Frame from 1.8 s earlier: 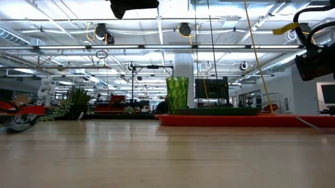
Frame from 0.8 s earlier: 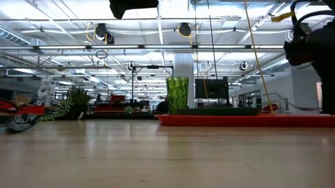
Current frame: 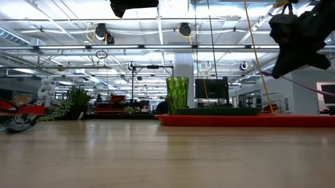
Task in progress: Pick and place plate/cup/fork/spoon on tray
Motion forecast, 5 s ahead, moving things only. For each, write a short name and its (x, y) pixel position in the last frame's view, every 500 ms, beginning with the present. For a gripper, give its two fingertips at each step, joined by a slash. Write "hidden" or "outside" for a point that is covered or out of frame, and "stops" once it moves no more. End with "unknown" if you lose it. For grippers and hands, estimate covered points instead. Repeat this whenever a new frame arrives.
pinkish metal fork: (292, 81) (269, 73) (269, 87) (266, 98) (264, 103) (262, 105) (261, 109) (258, 111) hidden hidden hidden
robot's right gripper: (274, 72)/(274, 73) (259, 64)/(259, 64) (260, 77)/(261, 77) (258, 92)/(259, 92) (260, 101)/(260, 101) (259, 104)/(260, 104) (259, 108)/(259, 108) (258, 111)/(258, 111) (258, 111)/(260, 111) (264, 106)/(267, 105) (272, 100)/(275, 100)

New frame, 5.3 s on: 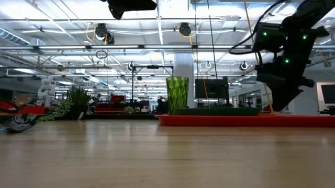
robot's left gripper: (155, 6)/outside (155, 6)/outside (155, 6)/outside (155, 6)/outside (155, 7)/outside (155, 6)/outside (156, 5)/outside (156, 5)/outside (156, 5)/outside (154, 9)/outside outside
robot's right gripper: (275, 108)/(278, 108) (286, 120)/(289, 119) (282, 120)/(285, 120) (279, 113)/(281, 114) (277, 108)/(280, 109) (277, 114)/(279, 115) (280, 118)/(282, 119) (279, 118)/(281, 118) (275, 112)/(277, 113) (267, 97)/(269, 99) (257, 76)/(258, 78)

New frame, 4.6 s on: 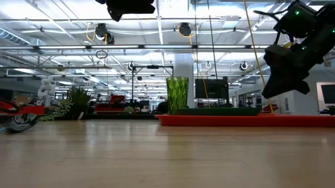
metal spoon with blue handle: (17, 124) (17, 124) (17, 124) (15, 124) (11, 124) (6, 124) (5, 124) (3, 124) (15, 128) (77, 111) (135, 88)
robot's left gripper: (154, 10)/(153, 1) outside (96, 39)/(79, 32) (48, 80)/(21, 83) (35, 123)/(4, 128) (30, 114)/outside (12, 118)/outside (6, 138)/outside (7, 140)/(3, 141) (78, 112)/(76, 113) (134, 93)/(133, 94)
robot's right gripper: (264, 93)/(266, 95) (254, 69)/(254, 72) (251, 62)/(252, 66) (252, 64)/(252, 67) (251, 64)/(252, 67) (252, 64)/(252, 67) (253, 68)/(253, 70) (253, 68)/(253, 71) (249, 61)/(249, 65) (240, 29)/(239, 33) (211, 35)/(211, 38)

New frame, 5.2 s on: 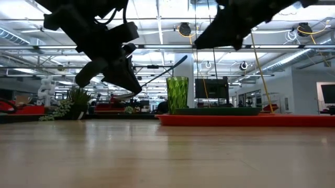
metal spoon with blue handle: (147, 84) (146, 85) (146, 85) (146, 85) (147, 85) (147, 85) (151, 82) (191, 76) (235, 91) hidden hidden
robot's left gripper: (140, 91)/(140, 91) (139, 93)/(139, 93) (139, 92)/(139, 92) (139, 92)/(139, 92) (139, 92)/(139, 93) (139, 92)/(139, 92) (142, 89)/(141, 91) (142, 63)/(141, 63) (134, 44)/(134, 40) (133, 43)/(132, 40) (138, 36)/(138, 32)
robot's right gripper: (196, 43)/(197, 46) (152, 59)/(158, 62) (144, 74)/(154, 72) (152, 84)/(159, 82) (157, 85)/(161, 84) (159, 85)/(160, 85) (161, 85)/(162, 85) (199, 71)/(199, 71) (250, 64)/(251, 63) (266, 61)/(266, 61) (229, 70)/(237, 69)

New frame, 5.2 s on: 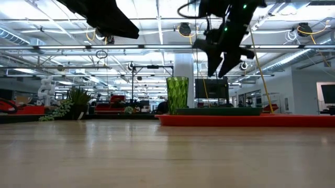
metal spoon with blue handle: hidden hidden hidden hidden hidden (226, 106) (255, 96) (275, 99) (277, 110) (275, 111) hidden
robot's right gripper: (210, 75)/(219, 76) (216, 108)/(225, 108) (216, 114)/(223, 113) (217, 115)/(222, 115) (219, 119)/(221, 119) (219, 112)/(219, 112) (251, 85)/(251, 85) (270, 97)/(270, 97) (274, 108)/(274, 108) (271, 107)/(271, 107) (273, 113)/(273, 113)

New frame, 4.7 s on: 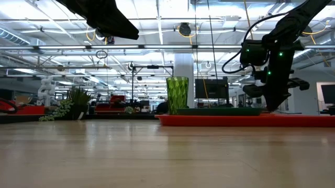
robot's left gripper: (138, 37)/(138, 33) (138, 37)/(138, 33) (138, 37)/(138, 33) (138, 37)/(138, 33) (138, 37)/(138, 33) (138, 37)/(138, 34) (144, 32)/(145, 28) (152, 23)/(153, 19) (150, 27)/(151, 24) (149, 31)/(149, 30) (148, 33)/(148, 33)
robot's right gripper: (271, 108)/(271, 108) (275, 116)/(275, 116) (272, 117)/(272, 117) (272, 117)/(273, 117) (266, 111)/(272, 111) (245, 80)/(249, 82) (237, 58)/(239, 60) (235, 47)/(235, 48) (242, 59)/(242, 59) (248, 67)/(248, 67) (252, 67)/(252, 67)

